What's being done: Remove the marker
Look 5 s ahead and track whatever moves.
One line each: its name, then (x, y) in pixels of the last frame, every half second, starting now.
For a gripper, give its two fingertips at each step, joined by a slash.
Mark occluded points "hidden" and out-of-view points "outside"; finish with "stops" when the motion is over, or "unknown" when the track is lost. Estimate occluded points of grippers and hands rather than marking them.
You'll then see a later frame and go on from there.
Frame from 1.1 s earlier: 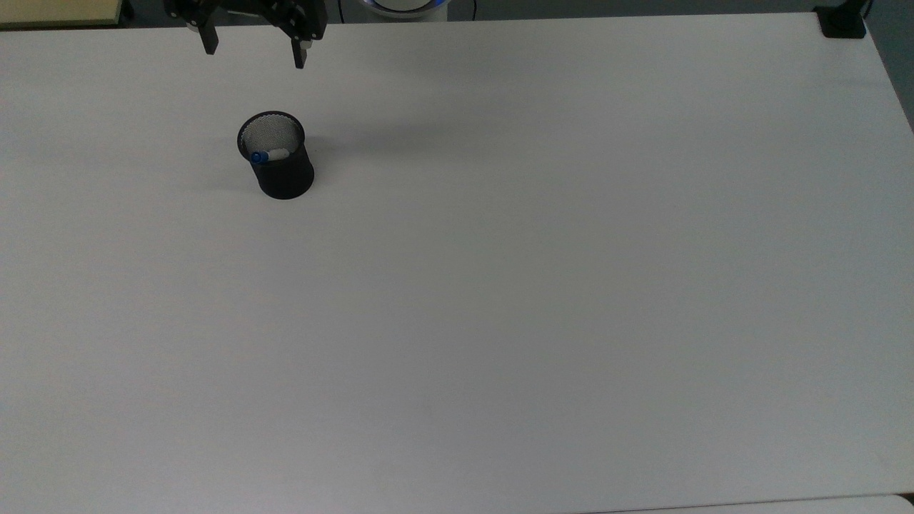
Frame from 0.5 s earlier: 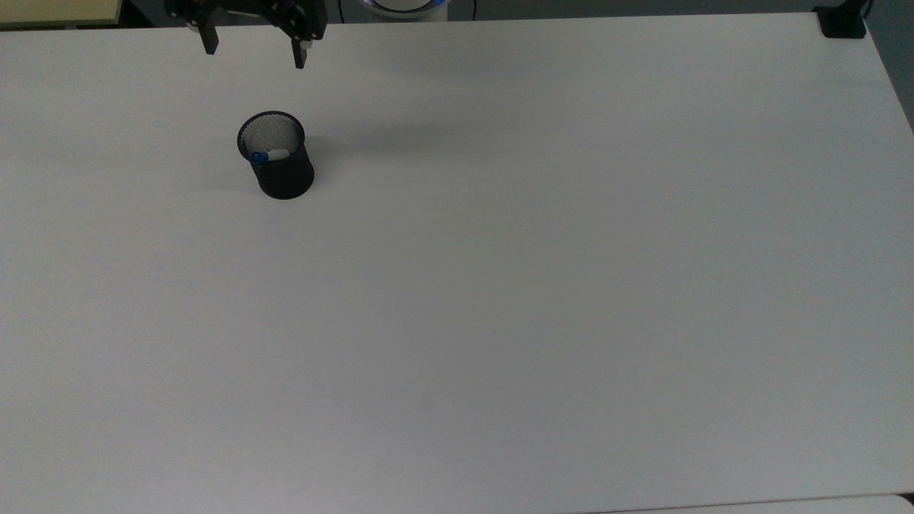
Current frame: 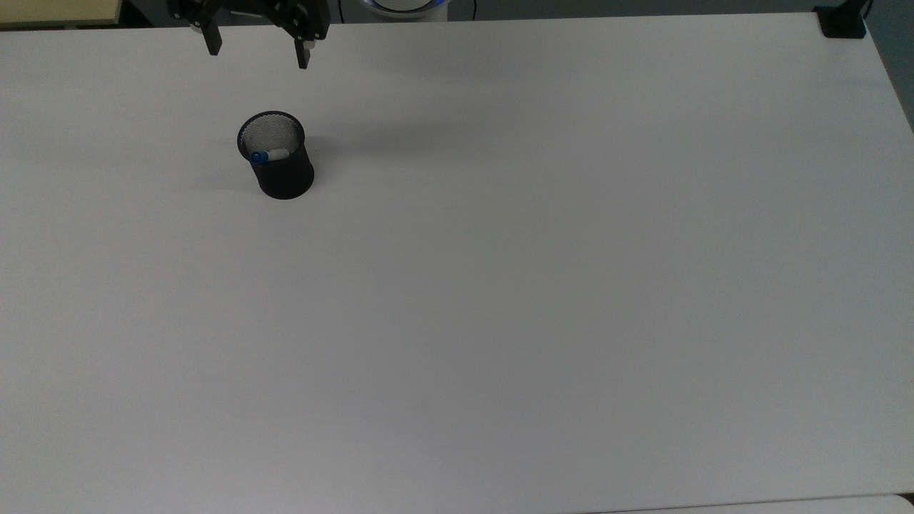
white marker with blue cap: (276, 166) (276, 166) (276, 166) (276, 166) (276, 166) (276, 166) (272, 165) (263, 160) (323, 151) (437, 174) hidden
gripper: (220, 49)/(300, 62) (225, 71)/(306, 83) (296, 178)/(373, 181) (227, 142)/(298, 144) (236, 144)/(289, 141) (242, 149)/(275, 146) (254, 154)/(266, 153) (235, 144)/(248, 143) (314, 142)/(327, 139) (442, 185)/(453, 182) (457, 195)/(470, 191)

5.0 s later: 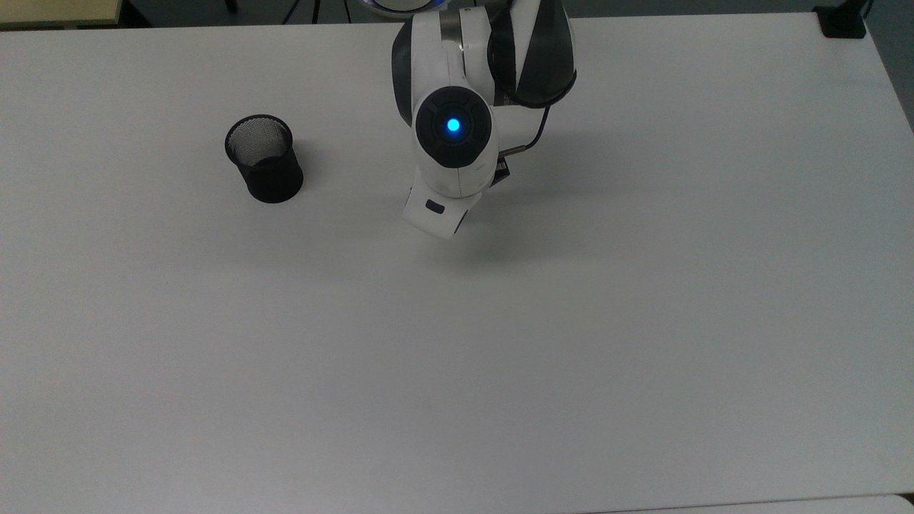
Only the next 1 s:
white marker with blue cap: hidden (481, 173) (508, 166)
gripper: (457, 195)/(469, 191) (414, 191)/(463, 180) (280, 78)/(359, 83)

